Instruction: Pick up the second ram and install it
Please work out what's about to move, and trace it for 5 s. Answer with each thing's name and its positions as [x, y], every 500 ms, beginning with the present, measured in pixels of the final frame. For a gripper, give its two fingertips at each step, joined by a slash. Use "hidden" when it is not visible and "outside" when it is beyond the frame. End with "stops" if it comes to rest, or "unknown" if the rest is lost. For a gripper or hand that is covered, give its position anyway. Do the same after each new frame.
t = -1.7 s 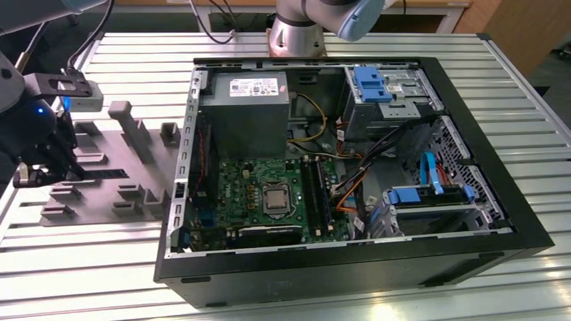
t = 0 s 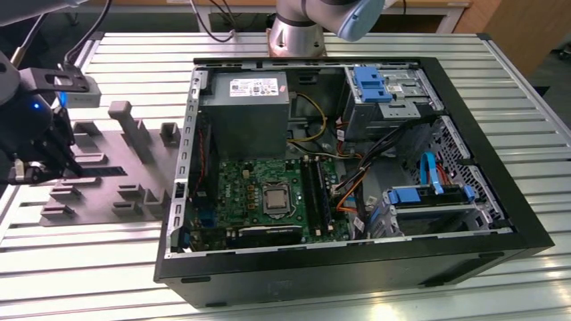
RAM stick: [81, 172] [80, 171] [79, 170] [78, 169] [78, 169] [77, 167] [75, 166] [74, 165] stops
gripper: [79, 177]/[78, 179] [78, 176]/[77, 178] [77, 175]/[76, 177] [76, 174]/[75, 176] [75, 173]/[74, 175] [74, 172]/[73, 174] [73, 171]/[72, 173] [72, 170]/[71, 172] stops

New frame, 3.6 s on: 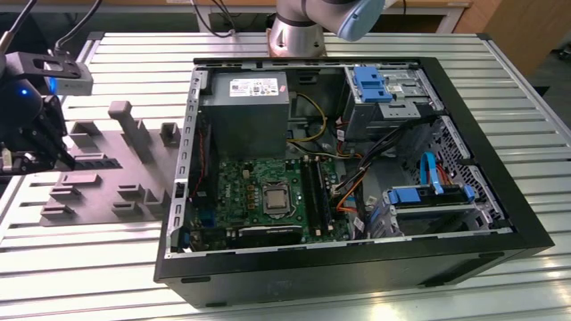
RAM stick: [74, 165] [73, 164] [72, 163] [71, 162] [70, 161] [69, 160] [68, 158] [67, 156] [66, 155] stops
gripper: [72, 169]/[71, 172] [71, 169]/[70, 171] [70, 168]/[69, 170] [69, 167]/[68, 169] [68, 165]/[67, 168] [67, 164]/[66, 167] [65, 163]/[64, 165] [64, 161]/[63, 164] [62, 159]/[61, 162] stops

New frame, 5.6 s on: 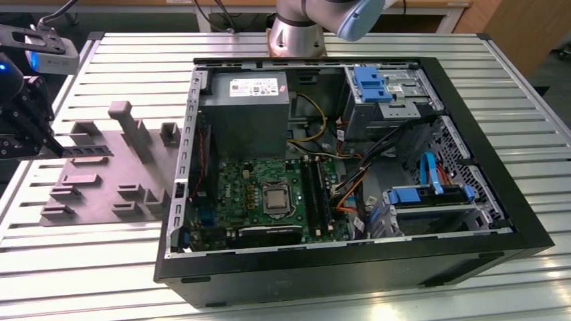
RAM stick: [62, 152] [61, 151] [60, 149] [58, 146] [56, 143] [53, 141] [51, 138] [46, 133] [41, 128] [36, 123] [30, 118]
gripper: [60, 157]/[59, 160] [59, 156]/[58, 159] [56, 154]/[55, 156] [54, 151]/[53, 154] [52, 149]/[51, 152] [49, 147]/[48, 150] [46, 144]/[45, 147] [42, 140]/[41, 142] [37, 135]/[36, 137] [32, 129]/[30, 132] [27, 125]/[25, 127]

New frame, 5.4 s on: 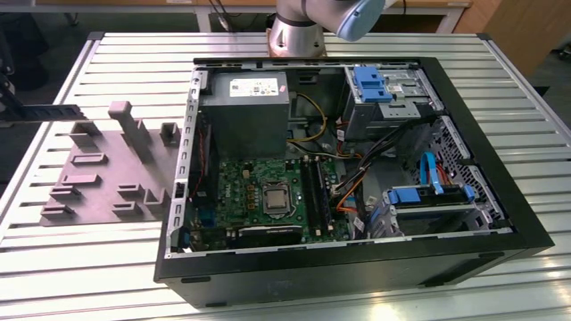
RAM stick: [27, 114] [22, 108] [18, 104] [15, 100] [15, 100] [19, 99] [26, 99] [28, 99] [31, 99] stops
gripper: [23, 121]/[22, 123] [18, 116]/[16, 118] [13, 111]/[11, 114] [10, 108]/[9, 111] [10, 108]/[9, 111] [14, 108]/[13, 111] [21, 108]/[20, 110] [25, 108]/[23, 110] [26, 108]/[24, 110] stops

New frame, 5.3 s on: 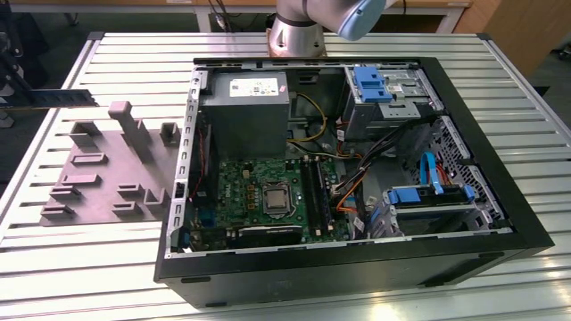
RAM stick: [36, 99] [40, 99] [43, 99] [47, 99] [52, 99] [56, 98] [60, 98] [63, 98] [67, 98] [71, 98] [75, 98]
gripper: [32, 107]/[30, 110] [36, 107]/[34, 110] [39, 107]/[38, 110] [43, 107]/[42, 110] [47, 107]/[46, 110] [51, 107]/[50, 109] [55, 107]/[54, 109] [59, 107]/[58, 109] [63, 106]/[62, 109] [67, 106]/[66, 109] [71, 106]/[70, 109]

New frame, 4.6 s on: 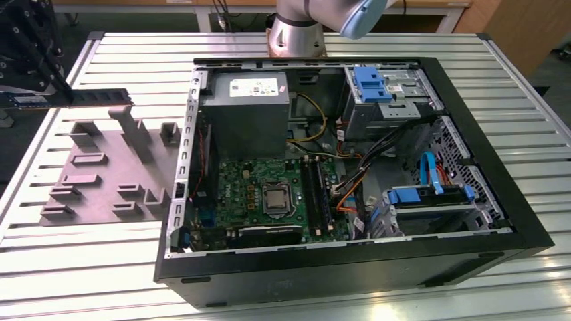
RAM stick: [72, 98] [76, 98] [80, 98] [83, 98] [87, 98] [91, 98] [95, 97] [99, 97] [103, 97] [107, 97] [112, 97]
gripper: [68, 106]/[67, 109] [72, 106]/[71, 109] [76, 106]/[75, 109] [80, 106]/[79, 109] [83, 106]/[82, 108] [87, 106]/[86, 108] [91, 106]/[90, 108] [95, 105]/[94, 108] [99, 105]/[98, 108] [103, 105]/[102, 108] [107, 105]/[106, 108]

